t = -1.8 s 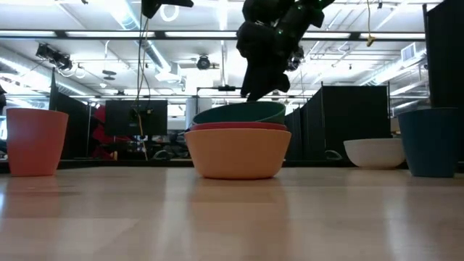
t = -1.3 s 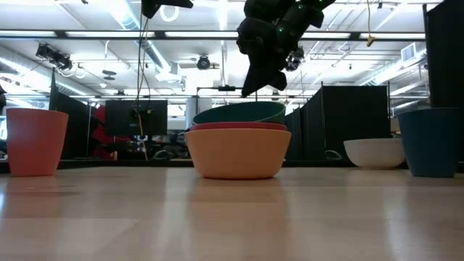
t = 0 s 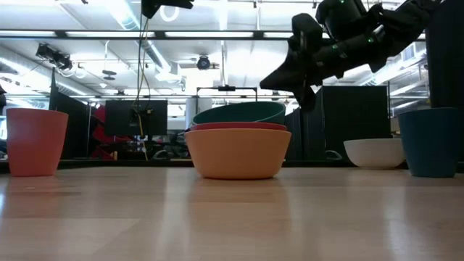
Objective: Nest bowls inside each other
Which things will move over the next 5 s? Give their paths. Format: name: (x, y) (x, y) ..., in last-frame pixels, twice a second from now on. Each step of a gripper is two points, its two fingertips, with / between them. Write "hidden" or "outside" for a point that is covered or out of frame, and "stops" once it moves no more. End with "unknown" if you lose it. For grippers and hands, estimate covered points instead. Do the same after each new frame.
white bowl: (376, 154) (376, 154) (376, 154) (376, 154) (376, 154) (376, 154) (376, 154) (376, 154) (376, 154) (376, 153) (330, 124)
robot's right gripper: (260, 85)/(260, 85) (256, 100)/(256, 100) (244, 81)/(244, 81) (235, 99)/(235, 99) (216, 95)/(216, 95) (235, 99)/(235, 99) (322, 111)/(322, 111) (349, 127)/(352, 127) (358, 144)/(370, 143) (365, 155)/(371, 154) (342, 125)/(342, 125)

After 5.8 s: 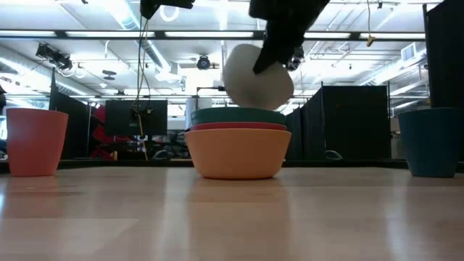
green bowl: (238, 129) (241, 129) (245, 129) stops
white bowl: (257, 78) (254, 88) (250, 97) (248, 104) (248, 104) (248, 104) (248, 106) (247, 109) (247, 116) (247, 121) (247, 121)
orange bowl: (238, 153) (243, 153) (247, 153) stops
red bowl: (238, 144) (242, 144) (246, 144) stops
robot's right gripper: (255, 71)/(255, 71) (254, 92)/(254, 92) (246, 87)/(245, 89) (237, 80)/(236, 87) (214, 54)/(216, 60) (225, 63)/(225, 63) (233, 72)/(233, 72) (236, 81)/(236, 81) (233, 96)/(233, 96) (232, 62)/(232, 62) (249, 91)/(249, 91)

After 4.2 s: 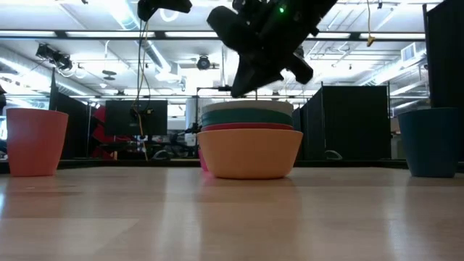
small pink bowl: (223, 156) (223, 156) (223, 156) (223, 156) (223, 156) (223, 156) (223, 156) (223, 155) (222, 153) (221, 151) (231, 125)
robot's left gripper: (190, 11)/(191, 8) (191, 10)/(192, 7) (192, 9)/(193, 6) (192, 20)/(194, 18) (198, 28)/(199, 26) stops
robot's right gripper: (232, 93)/(232, 93) (235, 72)/(235, 72) (258, 97)/(258, 97) (254, 99)/(254, 99) (241, 105)/(241, 105) (240, 125)/(241, 127) (241, 127)/(248, 133) (244, 134)/(250, 139) (242, 150)/(250, 156) (238, 149)/(243, 153) (240, 135)/(240, 135)

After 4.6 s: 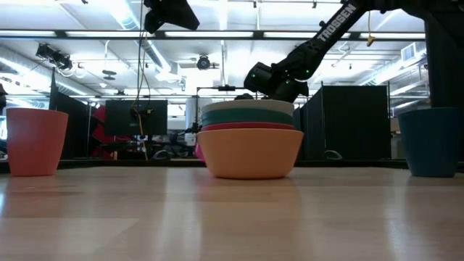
small pink bowl: (221, 151) (234, 119) (247, 87) hidden hidden hidden hidden hidden hidden hidden hidden
robot's left gripper: (197, 29)/(199, 26) (197, 29)/(198, 27) (197, 29)/(198, 27) (197, 29)/(198, 27) (194, 31)/(195, 28) (181, 16)/(182, 14) (147, 7)/(147, 5) (126, 23)/(126, 22) (69, 55)/(68, 52) (41, 79)/(39, 71) (34, 115)/(32, 108)
robot's right gripper: (239, 147)/(243, 151) (240, 123)/(240, 123) (255, 94)/(255, 94) (271, 109)/(271, 109) (265, 102)/(267, 105) (248, 65)/(252, 71) (277, 28)/(278, 30) (313, 32)/(313, 32) (354, 57)/(354, 57) (368, 63)/(368, 63) (367, 63)/(367, 63)

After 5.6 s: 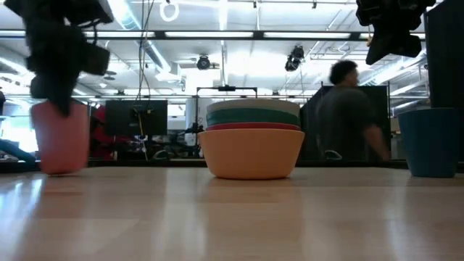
coral cup: (62, 137) (139, 120) (149, 133) (156, 139) stops
dark blue cup: (431, 142) (431, 142) (431, 142) (431, 142) (431, 142) (432, 142) (432, 142) (421, 139) (393, 132) (364, 125) (352, 118)
robot's left gripper: (68, 116)/(68, 116) (131, 98)/(131, 98) (147, 116)/(147, 116) (154, 120)/(153, 119) (171, 102)/(169, 98) (184, 83)/(182, 79) (186, 80)/(184, 77) (185, 80)/(184, 77) (195, 67)/(194, 64) (199, 38)/(199, 36) (192, 14)/(192, 14)
robot's right gripper: (367, 63)/(367, 63) (366, 63)/(366, 64) (366, 64)/(366, 64) (365, 64)/(366, 65) (365, 63)/(367, 66) (408, 65)/(410, 72) (450, 74)/(449, 87) (456, 112)/(456, 118) (416, 116)/(417, 116) (364, 102)/(364, 102) (354, 103)/(354, 103)

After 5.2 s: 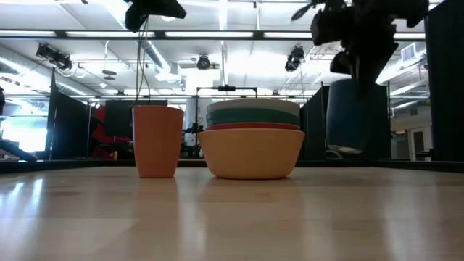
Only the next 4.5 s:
dark blue cup: (352, 115) (356, 130) (351, 133) (348, 134) (347, 136) (348, 139) (348, 141) (337, 141) stops
robot's right gripper: (359, 99)/(359, 99) (366, 115)/(366, 115) (357, 114)/(357, 114) (355, 111)/(355, 111) (352, 112)/(351, 113) (352, 116)/(352, 116) (353, 125)/(353, 125) (341, 118)/(339, 120) (344, 114)/(340, 118) (340, 82)/(338, 86)

